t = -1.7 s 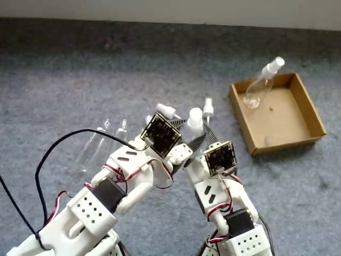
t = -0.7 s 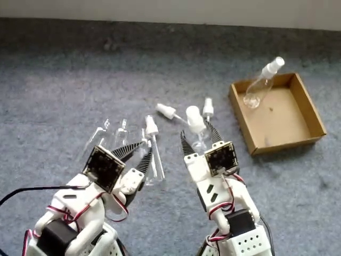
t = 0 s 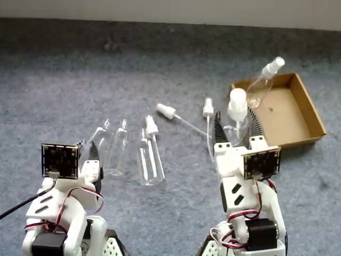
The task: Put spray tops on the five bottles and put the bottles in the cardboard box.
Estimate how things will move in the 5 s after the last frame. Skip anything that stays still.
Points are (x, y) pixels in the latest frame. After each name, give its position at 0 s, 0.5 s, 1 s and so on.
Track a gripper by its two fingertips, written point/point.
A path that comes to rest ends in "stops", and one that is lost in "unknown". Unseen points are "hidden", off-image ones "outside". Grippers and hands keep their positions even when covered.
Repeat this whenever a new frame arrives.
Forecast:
clear plastic bottle: (236, 125) (258, 117) (279, 109) (301, 100) (303, 94) (307, 86) (296, 78) (295, 74) (294, 75) stops
white spray top with tube: (238, 110) (262, 101) (286, 91) (310, 82) (313, 75) (319, 67) (306, 60) (305, 55) (303, 56) stops
left gripper: (84, 140)/(92, 141) (86, 144)/(93, 144) (87, 148)/(94, 148) (88, 151)/(95, 151) (88, 151)/(95, 151) (88, 151)/(95, 151) (95, 152)/(101, 153) stops
right gripper: (218, 111)/(249, 107) (242, 104)/(271, 104) (266, 98)/(293, 101) (290, 91)/(314, 98) (294, 83)/(317, 90) (299, 73)/(321, 81) (288, 65)/(311, 72) (287, 61)/(310, 67) (286, 62)/(308, 67) stops

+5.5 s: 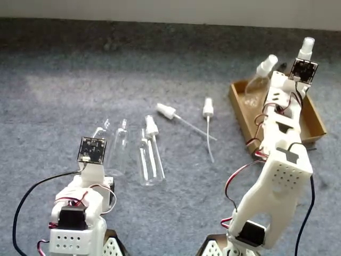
clear plastic bottle: (295, 78) (297, 77) (294, 82) (292, 87) (291, 89) stops
white spray top with tube: (304, 55) (304, 51) (297, 55) (291, 58) stops
right gripper: (285, 62)/(309, 68) (285, 62)/(309, 68) (290, 60)/(312, 67) (296, 60)/(316, 67) (303, 65)/(322, 73) (305, 72)/(325, 79) (295, 75)/(316, 81) (284, 78)/(307, 82) (282, 80)/(304, 83) (281, 82)/(303, 85) (284, 83)/(306, 86)

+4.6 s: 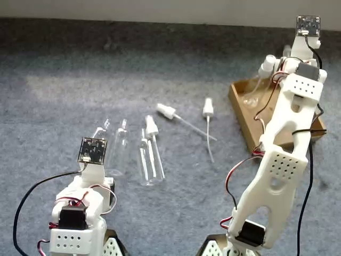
clear plastic bottle: (291, 90) (291, 90) (291, 90) (292, 89) (294, 84) (297, 81) (298, 79) (298, 79) (302, 75) (306, 70) (313, 62)
white spray top with tube: (289, 58) (289, 58) (289, 58) (290, 57) (292, 54) (293, 50) (294, 49) (294, 49) (298, 48) (303, 47) (308, 43)
right gripper: (281, 83)/(303, 85) (285, 83)/(306, 86) (281, 89)/(302, 92) (283, 87)/(302, 90) (285, 82)/(304, 86) (288, 79)/(306, 84) (289, 77)/(308, 83) (289, 77)/(308, 83) (293, 73)/(312, 79) (297, 68)/(316, 74) (303, 59)/(323, 66)

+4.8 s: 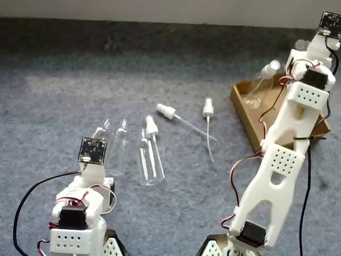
clear plastic bottle: (309, 67) (318, 53) (328, 39) hidden hidden hidden hidden hidden hidden (305, 124) (305, 109)
white spray top with tube: (306, 46) (310, 38) (315, 29) (304, 27) (283, 28) (262, 30) stops
right gripper: (299, 65)/(319, 71) (308, 51)/(328, 57) (316, 37)/(337, 44) (324, 28)/(340, 37) (330, 23)/(340, 34) (337, 18)/(340, 32) (339, 48)/(340, 61) (340, 78)/(340, 90) (321, 93)/(338, 101) (295, 103)/(334, 108) (289, 97)/(326, 102)

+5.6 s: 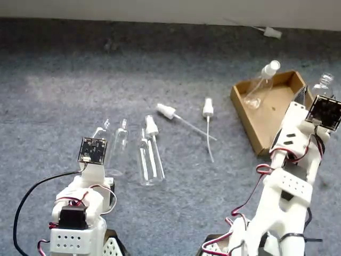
clear plastic bottle: (316, 98) (319, 85) (305, 75) (300, 72) (295, 79) (296, 80) (298, 79) (300, 80) (297, 93) (299, 91) (306, 90)
right gripper: (307, 85)/(334, 95) (311, 73)/(336, 81) (297, 64)/(321, 71) (292, 61)/(316, 67) (288, 68)/(311, 74) (290, 68)/(312, 74) (292, 68)/(314, 74) (295, 69)/(317, 75) (289, 81)/(314, 89) (293, 79)/(319, 88) (302, 78)/(328, 88)

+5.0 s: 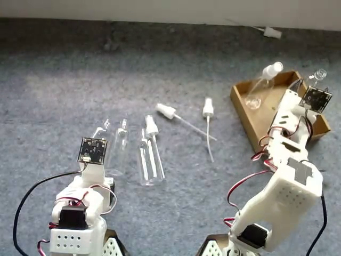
clear plastic bottle: (306, 90) (304, 91) (298, 95) stops
left gripper: (95, 152)/(101, 153) (95, 152)/(101, 153) (95, 152)/(101, 153) (95, 152)/(101, 153) (95, 152)/(101, 153) (95, 152)/(101, 153) (95, 152)/(101, 153) (94, 152)/(100, 153) (87, 152)/(94, 152) (81, 152)/(88, 152) (82, 152)/(88, 152)
right gripper: (302, 78)/(328, 88) (303, 79)/(329, 89) (309, 73)/(335, 83) (307, 83)/(334, 93) (305, 93)/(332, 102) (287, 101)/(314, 108) (244, 107)/(271, 107) (195, 115)/(218, 109) (152, 131)/(170, 122) (136, 146)/(153, 136) (137, 155)/(154, 145)

